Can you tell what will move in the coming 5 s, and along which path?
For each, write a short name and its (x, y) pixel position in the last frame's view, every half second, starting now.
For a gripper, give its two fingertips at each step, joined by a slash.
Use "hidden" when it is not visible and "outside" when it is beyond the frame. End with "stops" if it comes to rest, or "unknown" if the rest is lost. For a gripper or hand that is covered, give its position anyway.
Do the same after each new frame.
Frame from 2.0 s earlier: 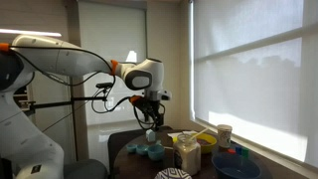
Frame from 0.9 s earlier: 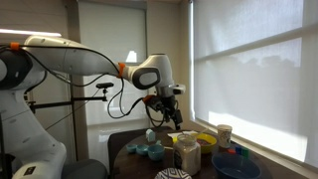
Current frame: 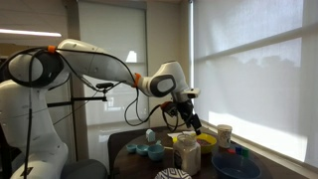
white plastic spoon: (193, 137) (193, 137) (193, 137) (193, 137) (193, 137) (192, 138) (190, 139) (189, 139) (190, 139) (192, 135) (191, 126)
gripper: (199, 134)/(190, 128) (201, 135)/(194, 130) (200, 137)/(197, 134) (200, 136)/(199, 135) (200, 134)/(199, 133) (197, 137)/(196, 136) (197, 138)/(196, 137) (194, 139)/(193, 138) (195, 140)/(194, 138) (198, 136)/(198, 135) (196, 128)/(195, 127)

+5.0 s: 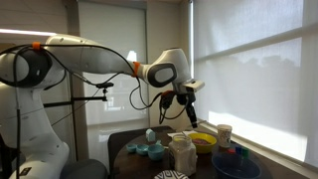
white plastic spoon: (191, 126) (180, 119) (175, 121) (169, 126) (167, 133) (166, 137) stops
gripper: (196, 128)/(195, 127) (183, 122)/(182, 121) (180, 122)/(180, 121) (174, 126)/(173, 125) (172, 132)/(171, 131) (171, 136)/(170, 135) (169, 136)/(168, 135) (170, 134)/(169, 133) (166, 133)/(165, 132) (164, 134)/(163, 133) (164, 131)/(162, 130)

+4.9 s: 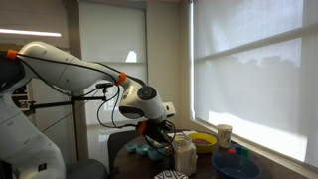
white plastic spoon: (165, 138) (165, 138) (164, 137) (163, 133) (162, 130) (163, 128) (167, 126) (173, 123) (181, 124) (185, 125) (191, 129)
gripper: (164, 131)/(162, 130) (164, 127)/(163, 126) (164, 125)/(162, 124) (163, 127)/(162, 126) (165, 128)/(163, 126) (168, 132)/(167, 131) (170, 123)/(169, 122) (178, 123)/(177, 122) (186, 124)/(185, 123) (191, 124)/(190, 123) (197, 128)/(197, 126)

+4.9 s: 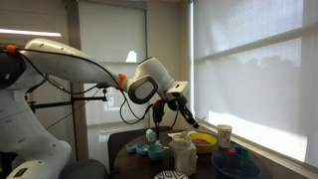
white plastic spoon: (191, 129) (189, 133) (188, 138) (186, 140) (185, 140) (185, 140) (184, 140) (184, 139) (184, 135) (182, 125) (171, 121)
gripper: (197, 127)/(196, 126) (196, 131)/(195, 129) (194, 136)/(194, 135) (193, 137)/(192, 136) (192, 138)/(192, 137) (191, 139)/(191, 137) (190, 141)/(190, 139) (191, 140)/(191, 138) (191, 136)/(191, 134) (188, 126)/(188, 125) (175, 120)/(174, 119)

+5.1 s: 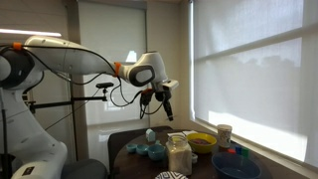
white plastic spoon: (168, 119) (165, 121) (160, 126) (155, 131) (153, 136) (151, 139) stops
gripper: (172, 121)/(172, 119) (170, 121)/(170, 120) (164, 125)/(164, 124) (159, 130)/(159, 129) (158, 134)/(157, 133) stops

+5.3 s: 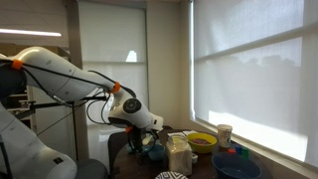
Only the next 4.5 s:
white plastic spoon: (151, 137) (150, 138) (149, 138) (149, 139) (150, 141) (151, 138) (156, 131) (160, 123) (166, 122) (172, 121)
gripper: (156, 136)/(155, 134) (154, 137)/(153, 135) (153, 138)/(152, 136) (154, 137)/(153, 135) (154, 140)/(154, 138) (155, 141)/(154, 139) (159, 135)/(159, 133) (165, 123)/(164, 122) (166, 122)/(165, 120) (177, 120)/(176, 119)

